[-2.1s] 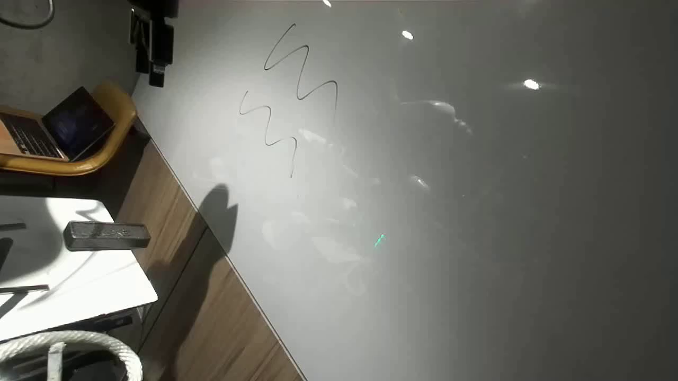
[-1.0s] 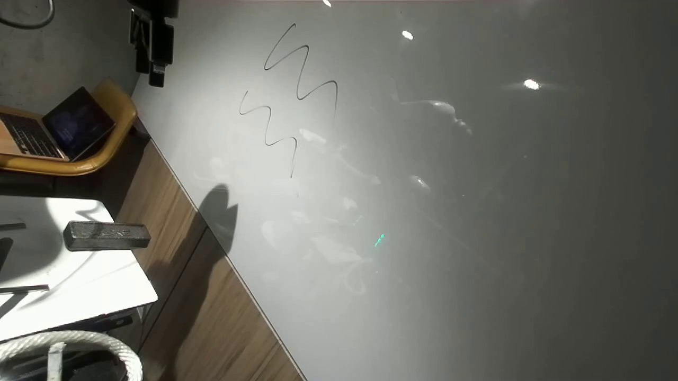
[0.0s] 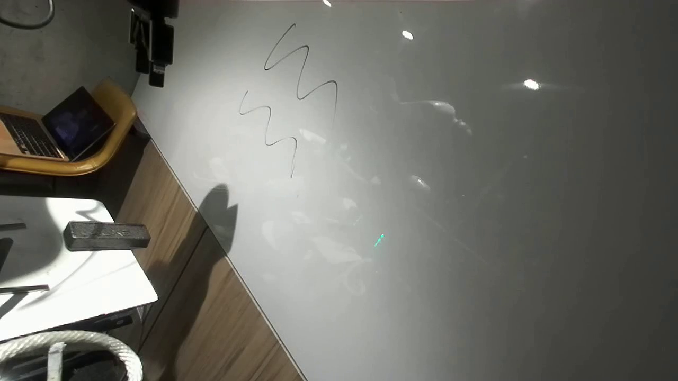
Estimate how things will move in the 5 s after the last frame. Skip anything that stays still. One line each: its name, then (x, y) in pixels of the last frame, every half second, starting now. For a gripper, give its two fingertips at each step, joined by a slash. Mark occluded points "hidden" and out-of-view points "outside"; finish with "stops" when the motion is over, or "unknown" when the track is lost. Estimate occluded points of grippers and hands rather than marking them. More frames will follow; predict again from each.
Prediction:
gripper: (156, 86)/(143, 74) (156, 86)/(143, 74) (156, 86)/(143, 74) (153, 92)/(141, 80) (136, 115)/(126, 101) (140, 151)/(128, 132) (134, 174)/(121, 153) (126, 190)/(114, 168) (122, 205)/(112, 181) (113, 225)/(106, 200) (103, 241)/(95, 215)

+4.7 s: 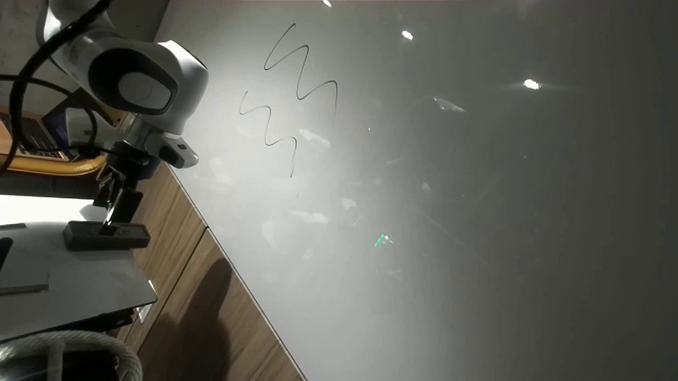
black whiteboard eraser: (107, 236) (107, 236) (107, 236) (107, 236) (107, 236) (124, 223) (149, 198) (189, 124) (237, 61) (271, 28) (286, 18)
gripper: (106, 233)/(99, 207) (102, 244)/(93, 218) (97, 246)/(88, 219) (97, 244)/(88, 218) (95, 244)/(89, 227) (99, 243)/(94, 228) (141, 205)/(132, 194) (184, 132)/(172, 125) (238, 63)/(224, 60) (278, 32)/(264, 31) (292, 26)/(278, 27)

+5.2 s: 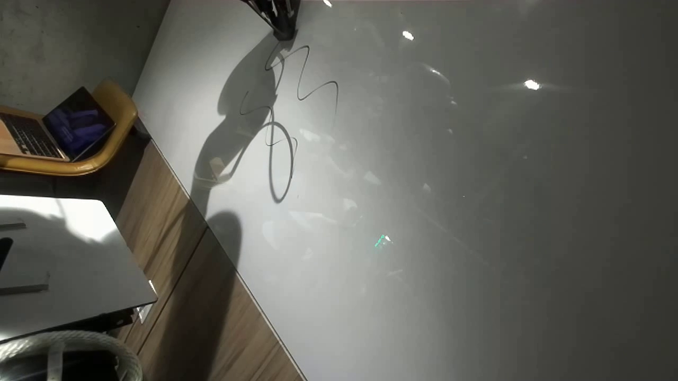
black whiteboard eraser: (289, 17) (296, 33) (305, 55) (318, 84) (335, 115) (345, 133) (339, 117) (330, 87) (347, 69) (360, 64) (342, 69)
gripper: (292, 26)/(278, 27) (297, 35)/(283, 35) (307, 68)/(294, 67) (318, 97)/(305, 96) (337, 129)/(323, 126) (348, 154)/(334, 151) (331, 132)/(317, 130) (329, 100)/(313, 100) (352, 86)/(334, 88) (367, 81)/(348, 84) (348, 87)/(330, 89)

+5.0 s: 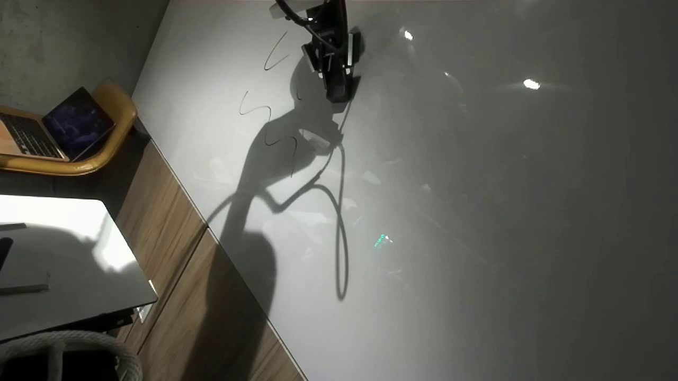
black whiteboard eraser: (342, 69) (314, 78) (287, 75) (262, 70) (282, 48) (305, 26) (315, 21) (279, 41) (264, 49) (278, 36) (328, 4)
gripper: (348, 87)/(330, 89) (319, 95)/(303, 96) (280, 99)/(265, 99) (264, 85)/(250, 86) (275, 65)/(260, 67) (317, 34)/(301, 39) (327, 33)/(311, 37) (279, 57)/(264, 59) (268, 62)/(254, 64) (283, 47)/(268, 50) (334, 11)/(317, 17)

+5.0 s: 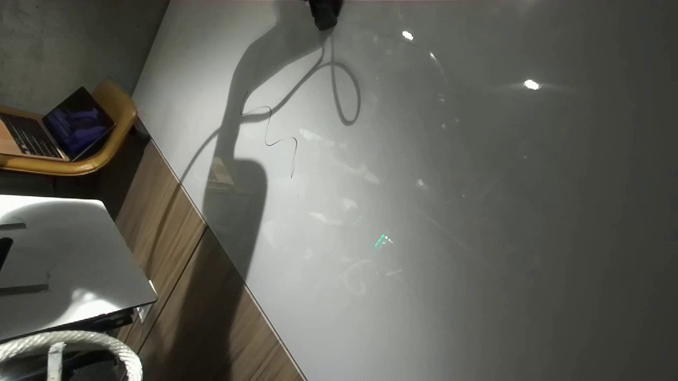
black whiteboard eraser: (328, 4) (315, 50) (305, 119) (307, 154) (300, 153) (293, 141) (277, 123) (256, 107) (243, 97) (233, 89) (206, 102)
gripper: (334, 11)/(317, 17) (321, 64)/(305, 67) (305, 138)/(290, 136) (304, 169)/(291, 163) (299, 169)/(286, 163) (294, 157)/(281, 152) (278, 136)/(265, 132) (254, 121)/(241, 117) (237, 111)/(224, 107) (230, 101)/(218, 97) (206, 114)/(194, 111)

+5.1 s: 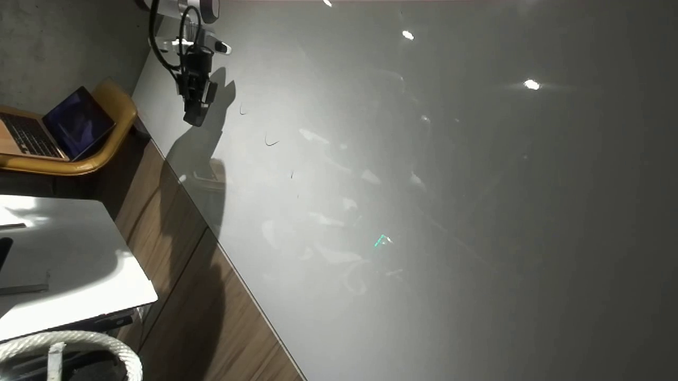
black whiteboard eraser: (201, 105) (224, 99) (250, 91) (245, 93) (240, 95) (263, 99) (284, 118) (287, 121) (272, 120) (260, 122) (263, 123)
gripper: (202, 116)/(190, 113) (228, 112)/(216, 110) (252, 105)/(240, 103) (235, 110)/(223, 108) (239, 109)/(227, 108) (267, 112)/(255, 111) (289, 135)/(276, 133) (289, 136)/(276, 134) (275, 134)/(262, 132) (261, 135)/(249, 132) (265, 137)/(253, 135)

